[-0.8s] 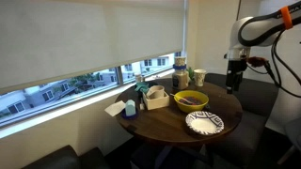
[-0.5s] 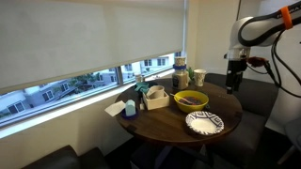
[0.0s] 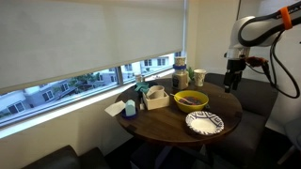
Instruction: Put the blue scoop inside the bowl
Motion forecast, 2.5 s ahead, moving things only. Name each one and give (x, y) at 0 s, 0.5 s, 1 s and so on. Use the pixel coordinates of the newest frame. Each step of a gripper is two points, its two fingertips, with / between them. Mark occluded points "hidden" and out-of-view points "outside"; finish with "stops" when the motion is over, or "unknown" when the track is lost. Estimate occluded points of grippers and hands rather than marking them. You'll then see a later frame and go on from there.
blue scoop: (206, 106) (206, 106) (206, 106) (207, 99) (208, 88) (209, 83)
gripper: (235, 90)/(228, 93) (224, 87)/(214, 89) (212, 93)/(205, 94) (205, 94)/(204, 94) (212, 87)/(212, 88) (208, 78)/(208, 78)

